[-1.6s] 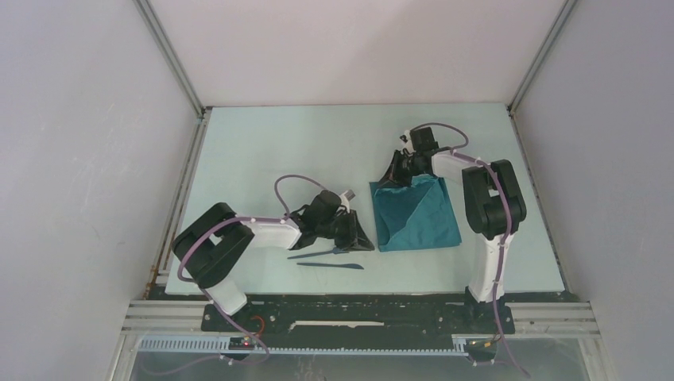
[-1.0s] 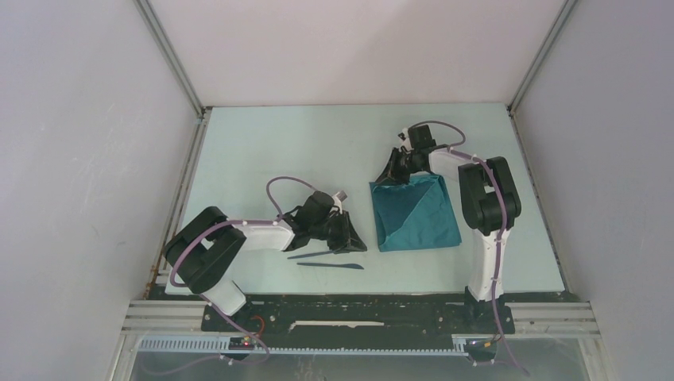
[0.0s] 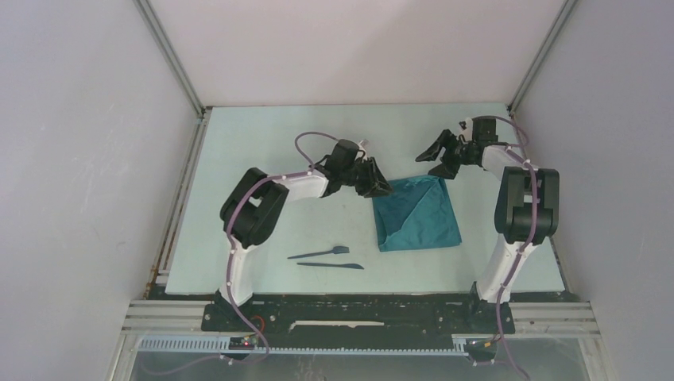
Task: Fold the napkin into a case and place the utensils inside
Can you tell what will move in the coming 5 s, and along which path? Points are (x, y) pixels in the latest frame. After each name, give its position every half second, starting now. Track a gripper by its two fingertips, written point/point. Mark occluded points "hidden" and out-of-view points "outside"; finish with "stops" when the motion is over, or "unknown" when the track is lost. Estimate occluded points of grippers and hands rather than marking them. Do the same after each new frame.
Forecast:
robot's left gripper: (388, 193)/(393, 190) (381, 191)/(385, 189) (380, 192)/(384, 189) (381, 187)/(387, 183) (379, 188)/(382, 186) (379, 188)/(379, 188) (379, 188)/(379, 188) (375, 187)/(382, 183) (372, 180)/(375, 180) stops
robot's right gripper: (416, 160)/(427, 172) (419, 160)/(429, 173) (427, 164)/(438, 177) (431, 157)/(445, 169) (382, 202)/(392, 213) (377, 213)/(385, 224) (368, 219)/(377, 229) (379, 228)/(393, 235) (382, 231)/(397, 238) (379, 229)/(393, 237) (375, 227)/(387, 234)

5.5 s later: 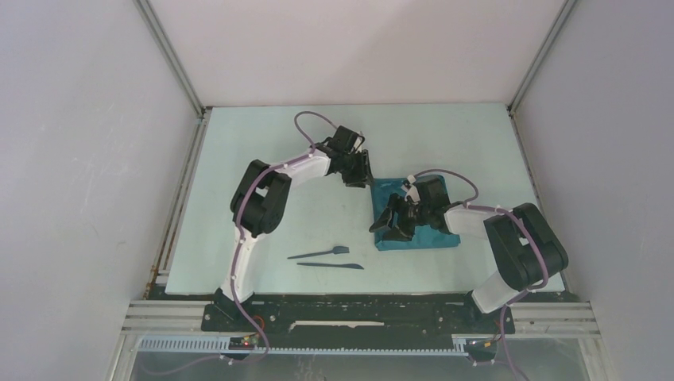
robot's left gripper: (366, 187)/(374, 185) (372, 203)/(381, 202) (378, 209)/(378, 209) (379, 209)/(379, 209) (379, 209)/(379, 209) (379, 209)/(379, 209) (379, 209)/(379, 209) (379, 209)/(379, 209) (379, 209)/(379, 209) (376, 209)/(382, 207) (343, 200)/(352, 196)
robot's right gripper: (370, 230)/(381, 237) (370, 230)/(381, 237) (370, 226)/(381, 233) (366, 235)/(377, 234) (373, 238)/(384, 234) (380, 243)/(387, 240) (381, 245)/(381, 245) (377, 247)/(377, 247) (372, 240)/(380, 238) (373, 242)/(385, 237) (367, 237)/(377, 232)

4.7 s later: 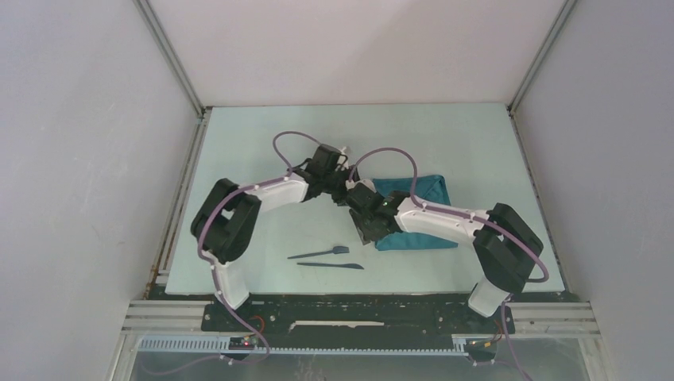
robot's left gripper: (361, 203)/(370, 201) (340, 205)/(348, 201) (334, 206)/(343, 202) (335, 205)/(343, 201) (339, 206)/(348, 201) (369, 193)/(380, 190) (370, 194)/(373, 193) stops
robot's right gripper: (368, 238)/(380, 233) (371, 241)/(383, 235) (377, 241)/(384, 237) (374, 242)/(387, 236) (365, 241)/(384, 232) (377, 221)/(397, 220) (373, 239)/(387, 236) (372, 238)/(383, 234) (383, 237)/(383, 237) (383, 240)/(383, 240) (375, 245)/(380, 242)

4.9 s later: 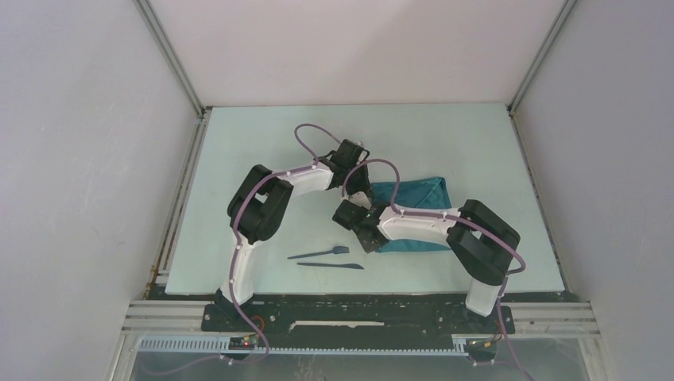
teal cloth napkin: (414, 215) (414, 215) (414, 214) (415, 212) (416, 212) (417, 213) (413, 212) (373, 204) (317, 192) (337, 192) (362, 197)
robot's left gripper: (373, 195)/(373, 195) (372, 195)/(372, 195) (371, 194)/(372, 194) (345, 187)/(361, 179) (368, 205)/(378, 188) (374, 201)/(380, 190) (375, 192)/(376, 190) (346, 173)/(346, 173) (301, 129)/(301, 129) (370, 162)/(370, 162) (384, 152)/(401, 152)
robot's right gripper: (375, 245)/(380, 242) (377, 245)/(385, 242) (380, 244)/(383, 243) (384, 241)/(384, 241) (388, 235)/(388, 235) (390, 230)/(390, 230) (390, 230)/(390, 230) (361, 227)/(361, 227) (310, 195)/(310, 195) (372, 211)/(372, 211) (392, 226)/(399, 233)

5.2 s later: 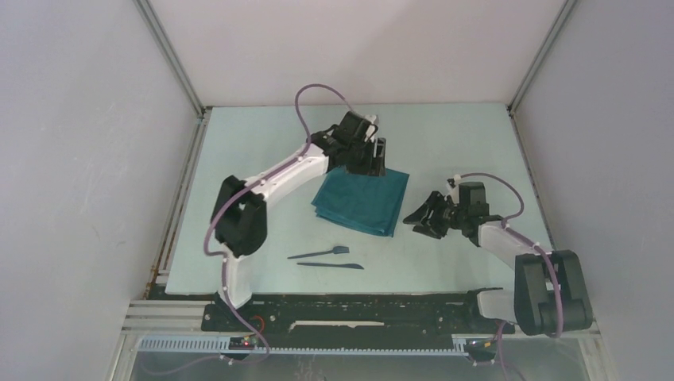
robot's left gripper: (367, 174)/(385, 176) (378, 222)/(393, 228) (380, 227)/(389, 230) (383, 228)/(389, 230) (386, 231)/(386, 231) (389, 233)/(389, 233) (394, 231)/(394, 231) (395, 231)/(395, 231) (391, 217)/(400, 220) (347, 196)/(359, 199) (344, 194)/(356, 196)
robot's right gripper: (405, 220)/(413, 228) (396, 228)/(400, 234) (392, 232)/(394, 235) (392, 234)/(392, 234) (392, 234)/(392, 234) (392, 234)/(392, 234) (391, 234)/(391, 234) (392, 234)/(393, 235) (397, 227)/(404, 234) (388, 233)/(391, 236) (403, 236)/(403, 236)

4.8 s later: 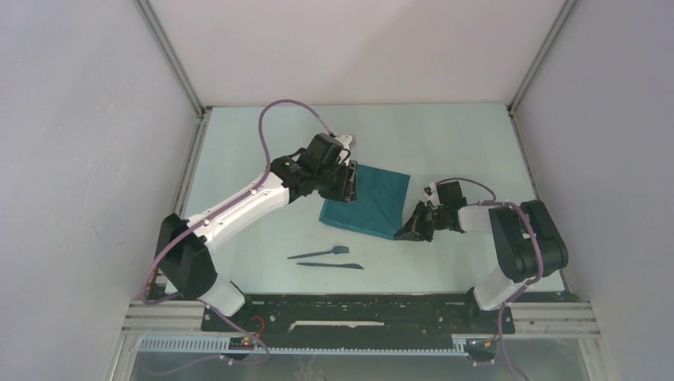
teal cloth napkin: (368, 200) (377, 204) stops
robot's left gripper: (344, 195)/(356, 197) (347, 203)/(358, 204) (363, 177)/(370, 173) (358, 168)/(363, 162) (355, 169)/(359, 162) (356, 157)/(363, 149) (342, 175)/(350, 168) (290, 168)/(303, 164) (273, 185)/(287, 182) stops
robot's right gripper: (396, 236)/(396, 236) (420, 231)/(425, 235) (407, 171)/(417, 180) (404, 163)/(409, 173) (410, 164)/(415, 175) (406, 163)/(416, 172) (406, 189)/(415, 199) (365, 200)/(391, 202) (336, 226)/(358, 225) (336, 227)/(348, 226) (337, 229)/(352, 228)

